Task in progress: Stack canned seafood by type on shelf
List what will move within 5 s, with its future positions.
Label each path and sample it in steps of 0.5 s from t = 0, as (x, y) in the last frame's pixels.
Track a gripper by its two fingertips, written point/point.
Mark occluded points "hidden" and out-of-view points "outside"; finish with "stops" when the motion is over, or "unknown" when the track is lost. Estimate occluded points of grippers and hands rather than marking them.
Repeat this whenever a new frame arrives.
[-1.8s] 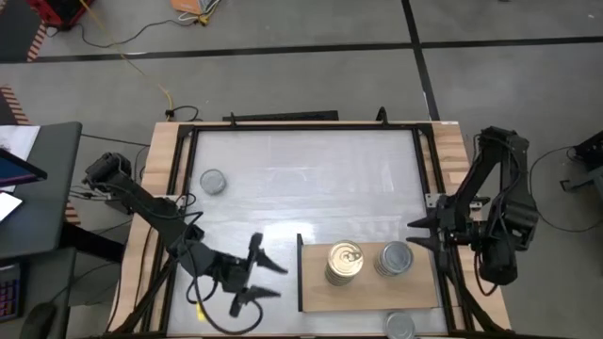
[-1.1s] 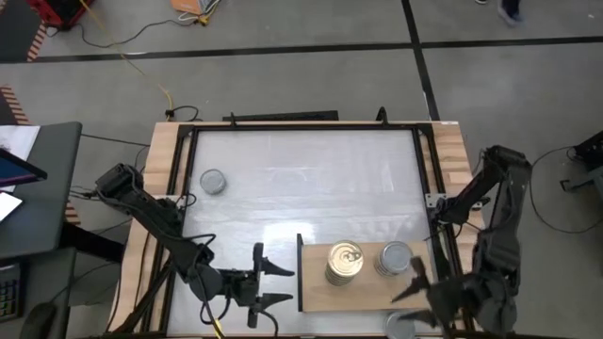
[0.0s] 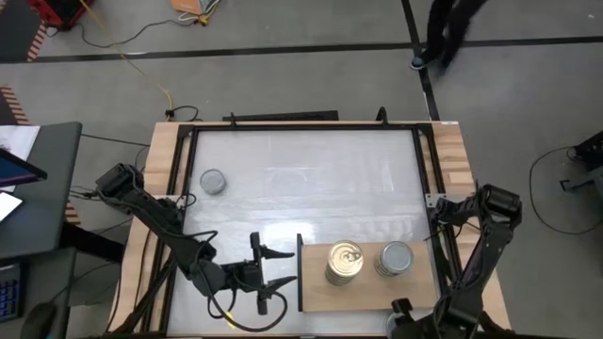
robot's right gripper: outside outside outside outside/(405, 329) (406, 337)/(403, 327) (404, 337)/(401, 330) outside outside outside outside outside

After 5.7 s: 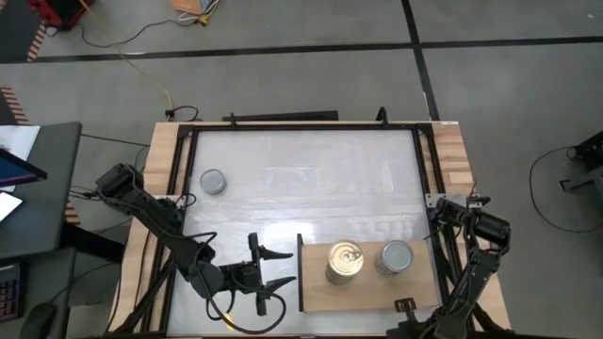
silver can: hidden hidden hidden (413, 290) (413, 291) (413, 293) (414, 295) (415, 297) (416, 299) (419, 302) (422, 302)
stack of silver cans: (394, 258) (394, 253) (393, 249) stops
robot's right gripper: (402, 334)/(402, 333) (401, 315)/(401, 314) (400, 303)/(400, 302) (406, 300)/(406, 297) (405, 299)/(403, 287) (409, 304)/(409, 301) (426, 313)/(425, 310) (429, 323)/(429, 320) (406, 321)/(408, 315) (402, 327)/(413, 316) (417, 318)/(421, 313)

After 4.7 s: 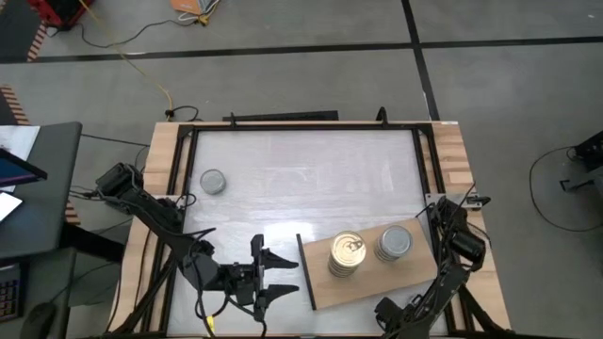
robot's right gripper: (406, 325)/(414, 316) (420, 318)/(424, 313) (419, 317)/(423, 312) (419, 316)/(421, 313) (419, 314)/(421, 311) (414, 315)/(416, 312) (422, 322)/(432, 305) (424, 310)/(435, 292) (422, 307)/(436, 289) (427, 315)/(440, 299) (428, 320)/(436, 309)

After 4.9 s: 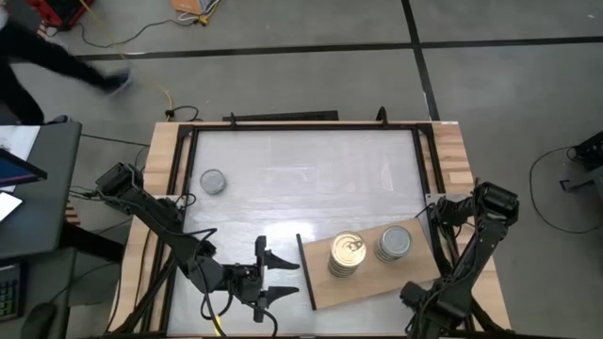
silver can: hidden hidden (412, 297) (409, 244) (404, 236) (400, 240) stops
robot's left gripper: (299, 269)/(299, 290) (299, 269)/(299, 289) (299, 268)/(299, 288) (297, 259)/(297, 276) (299, 251)/(300, 268) (300, 249)/(301, 267) (299, 250)/(300, 267) (298, 246)/(300, 262) (281, 220)/(284, 238) (243, 187)/(252, 198) (225, 183)/(233, 192)
robot's right gripper: (427, 323)/(437, 309) (434, 324)/(438, 315) (417, 304)/(419, 294) (412, 243)/(413, 234) (409, 242)/(409, 234) (403, 242)/(405, 233) (400, 243)/(405, 231) (407, 238)/(412, 224) (386, 182)/(394, 168) (361, 154)/(370, 140) (350, 133)/(358, 119)

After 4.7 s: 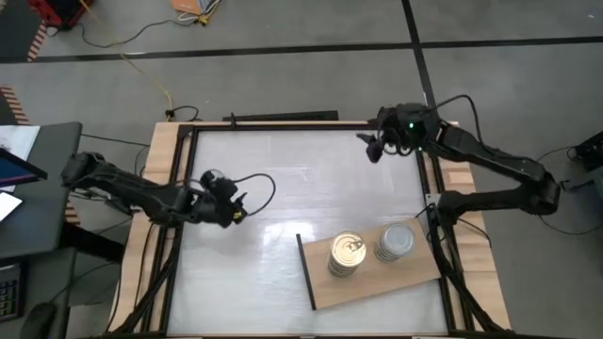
robot's left gripper: (238, 182)/(247, 192) (220, 184)/(226, 192) (213, 182)/(218, 189) (213, 185)/(215, 189) (223, 201)/(223, 201) (240, 203)/(240, 203) (242, 182)/(246, 194) (226, 179)/(228, 196) (215, 188)/(215, 196) (241, 169)/(243, 176) (295, 147)/(298, 155)
robot's right gripper: (357, 136)/(367, 123) (349, 135)/(357, 121) (347, 139)/(353, 124) (344, 147)/(350, 132) (342, 157)/(346, 140) (342, 159)/(346, 143) (344, 156)/(349, 139) (345, 157)/(349, 140) (344, 161)/(348, 144) (351, 157)/(355, 140) (344, 172)/(343, 153)

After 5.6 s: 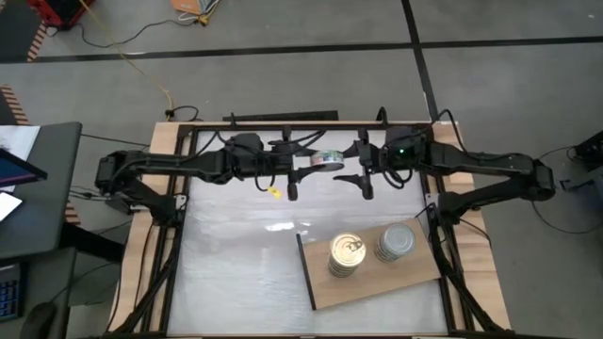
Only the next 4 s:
silver can: (327, 161) (330, 162) (331, 164) (371, 178) (394, 208) (402, 239) stops
robot's left gripper: (324, 153)/(325, 164) (328, 155)/(329, 166) (328, 155)/(329, 166) (301, 155)/(304, 174) (293, 171)/(295, 189) (283, 173)/(286, 190) stops
robot's right gripper: (334, 177)/(333, 158) (332, 177)/(329, 156) (331, 171)/(330, 160) (364, 178)/(363, 169) (397, 210)/(396, 203) (395, 243)/(394, 234) (403, 245)/(401, 237) (397, 234)/(395, 225) (396, 230)/(396, 217)

